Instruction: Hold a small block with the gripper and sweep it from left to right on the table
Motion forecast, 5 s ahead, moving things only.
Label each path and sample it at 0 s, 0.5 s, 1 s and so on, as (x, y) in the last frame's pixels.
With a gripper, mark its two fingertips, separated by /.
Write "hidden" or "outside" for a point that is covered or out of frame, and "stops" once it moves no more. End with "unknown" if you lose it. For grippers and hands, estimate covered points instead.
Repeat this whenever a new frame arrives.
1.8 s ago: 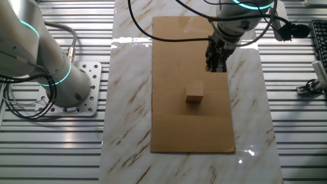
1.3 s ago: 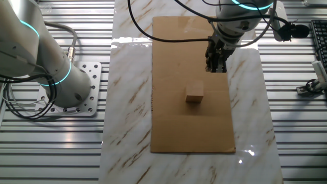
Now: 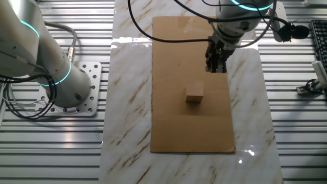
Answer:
gripper: (209, 70)/(209, 70) (209, 70)/(209, 70) (209, 71)/(209, 71) (209, 72)/(209, 72) (209, 76)/(209, 76) (209, 79)/(209, 79) (209, 80)/(209, 80) (208, 81)/(208, 82) (207, 76)/(209, 87) (207, 73)/(209, 92) (206, 74)/(208, 94)

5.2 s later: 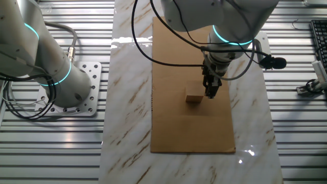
gripper: (206, 74)/(208, 94) (204, 76)/(206, 96) (204, 77)/(206, 97) (204, 77)/(206, 97) (204, 79)/(206, 95) (205, 80)/(206, 95) (204, 77)/(207, 97) (203, 77)/(206, 97) (204, 77)/(206, 97) (204, 80)/(207, 100) (201, 82)/(204, 101)

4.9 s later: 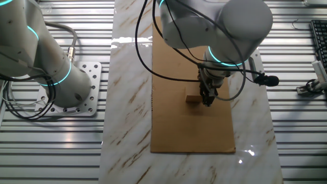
small wooden block: (194, 91) (194, 91) (194, 91) (194, 89) (194, 87) (194, 82) (195, 76) (195, 70) (194, 64) stops
gripper: (201, 82)/(204, 101) (202, 84)/(204, 99) (202, 84)/(204, 98) (202, 84)/(204, 98) (203, 81)/(204, 96) (204, 75)/(204, 89) (205, 70)/(205, 83) (205, 64)/(204, 77) (204, 60)/(203, 73) (204, 59)/(202, 72) (203, 57)/(201, 70)

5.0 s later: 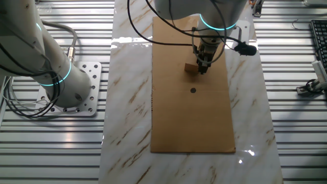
gripper: (203, 57)/(201, 70) (203, 56)/(202, 69) (203, 56)/(203, 69) (203, 56)/(203, 69) (203, 56)/(203, 69) (203, 56)/(203, 69) (201, 59)/(201, 73) (201, 55)/(202, 74) (203, 50)/(205, 71) (206, 45)/(209, 65) (206, 46)/(208, 63)

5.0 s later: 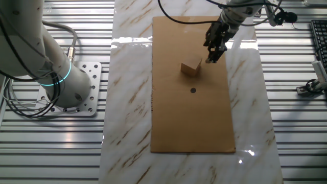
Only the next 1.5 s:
gripper: (206, 47)/(208, 62) (206, 49)/(207, 58) (207, 54)/(207, 54) (207, 53)/(207, 53)

